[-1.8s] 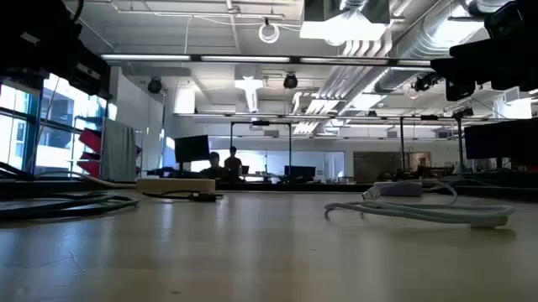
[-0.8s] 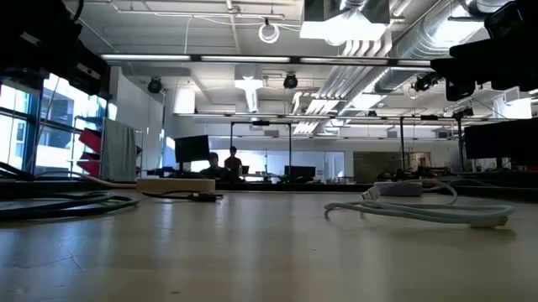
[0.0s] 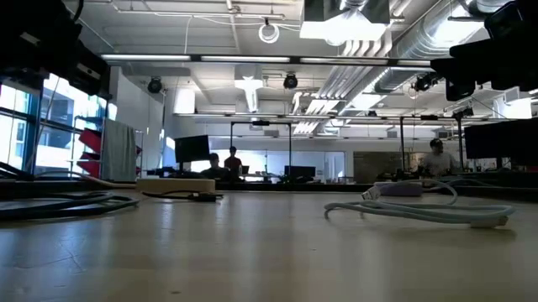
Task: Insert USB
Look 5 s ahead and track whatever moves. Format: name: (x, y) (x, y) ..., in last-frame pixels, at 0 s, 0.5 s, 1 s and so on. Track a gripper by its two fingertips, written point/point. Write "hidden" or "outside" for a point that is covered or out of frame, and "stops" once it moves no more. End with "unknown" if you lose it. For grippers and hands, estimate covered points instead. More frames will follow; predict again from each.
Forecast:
short black USB cable: (185, 195) (185, 195) (185, 195) (185, 195) (185, 195) (185, 195) (199, 196) (222, 196) (245, 197) (250, 197) (250, 197)
robot's left gripper: (74, 25)/(48, 7) (118, 57)/(112, 37) (148, 45)/(149, 35) (208, 62)/(215, 50) (207, 138)/(220, 129) (202, 196)/(214, 195) (211, 185)/(212, 185) (237, 83)/(237, 82) (231, 33)/(231, 33) (245, 74)/(246, 72) (243, 177)/(244, 174)
robot's right gripper: (448, 55)/(431, 65) (448, 55)/(431, 65) (448, 55)/(431, 65) (448, 55)/(431, 65) (448, 55)/(431, 65) (448, 55)/(431, 65) (448, 55)/(431, 65) (448, 55)/(431, 65) outside/(433, 10) outside/(407, 7) outside/(395, 16)

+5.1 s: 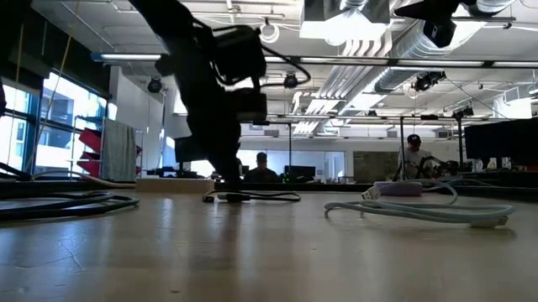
short black USB cable: (250, 197) (259, 179) (262, 137) (259, 61) (266, 36) (262, 34) (268, 48) (274, 61) (280, 74) (286, 78) (289, 79)
robot's left gripper: (239, 191)/(240, 190) (235, 198)/(235, 198) (255, 80)/(255, 80) outside outside outside outside (263, 17)/outside (271, 35)/(279, 15) (279, 36)/(288, 15) (283, 34)/(286, 27)
robot's right gripper: outside/(394, 13) outside/(394, 9) outside outside outside outside outside outside (271, 11)/(271, 11) (270, 4)/(270, 4) (271, 6)/(271, 6)

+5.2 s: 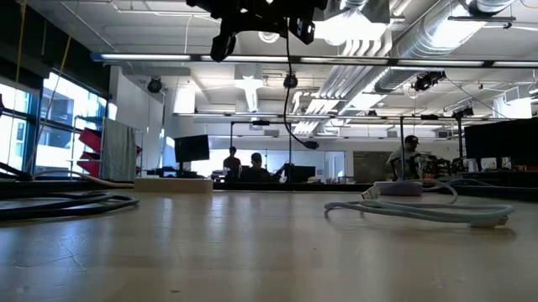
short black USB cable: (291, 81) (282, 81) (273, 61) (263, 36) (254, 12) (251, 20) (250, 36) (245, 56) (236, 71) (225, 75) (221, 74)
robot's left gripper: (284, 31)/(285, 30) (278, 31)/(278, 31) outside outside outside outside outside outside outside outside outside
robot's right gripper: (272, 8)/(272, 8) (270, 4)/(271, 15) outside/(275, 4) outside outside outside outside outside outside stops

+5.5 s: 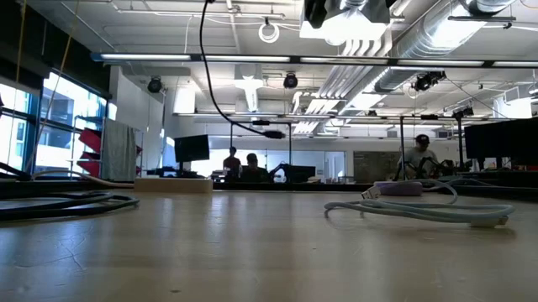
short black USB cable: (217, 72) (216, 72) (214, 72) (214, 72) (214, 70) (215, 67) (202, 77) (189, 86) (177, 96) (172, 118) (168, 140)
robot's left gripper: outside outside outside outside outside outside outside outside (229, 76)/(229, 76) (211, 122)/(211, 122) (206, 120)/(206, 120)
robot's right gripper: outside outside outside outside outside outside outside outside/(301, 14) (340, 23)/(343, 43) (350, 35)/(351, 51) (334, 37)/(336, 53)

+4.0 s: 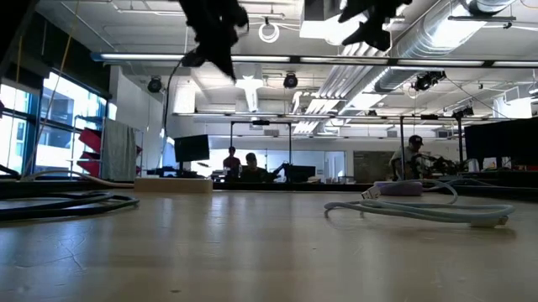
short black USB cable: (177, 96) (172, 118) (168, 140) (166, 152) (165, 156) (164, 160) (165, 161) (164, 161) (164, 149) (167, 157) (170, 167)
robot's left gripper: (229, 76)/(229, 76) (211, 122)/(211, 122) (206, 120)/(206, 120) (202, 154)/(202, 154) (201, 162)/(201, 162) (201, 169)/(201, 169) (203, 173)/(203, 173) (197, 179)/(202, 180) (183, 145)/(199, 147) (179, 93)/(195, 93) (191, 61)/(208, 54)
robot's right gripper: (340, 23)/(343, 43) (350, 35)/(351, 51) (334, 37)/(336, 53) (329, 55)/(335, 69) (331, 56)/(336, 69) (334, 56)/(338, 70) (334, 55)/(338, 69) (334, 55)/(338, 69) (334, 55)/(338, 69) (358, 53)/(359, 67) (387, 28)/(381, 47)

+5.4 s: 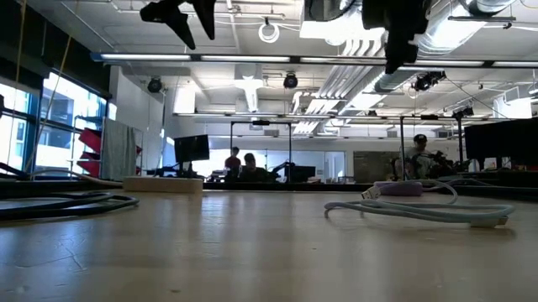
white USB cable: (420, 211) (420, 211) (420, 211) (420, 211) (420, 211) (420, 211) (420, 211) (414, 202) (405, 190) (394, 177) (372, 154)
robot's left gripper: (195, 49)/(211, 41) outside outside (219, 2)/outside outside outside outside outside outside (278, 33)/(288, 13) (297, 42)/(304, 25)
robot's right gripper: (388, 58)/(388, 72) (353, 75)/(356, 90) (343, 56)/(354, 75) (375, 105)/(385, 116) (388, 147)/(391, 155) (378, 160)/(381, 170) (379, 191)/(376, 196) (369, 191)/(368, 194) (357, 159)/(357, 159) (345, 76)/(345, 76) (345, 40)/(345, 40)

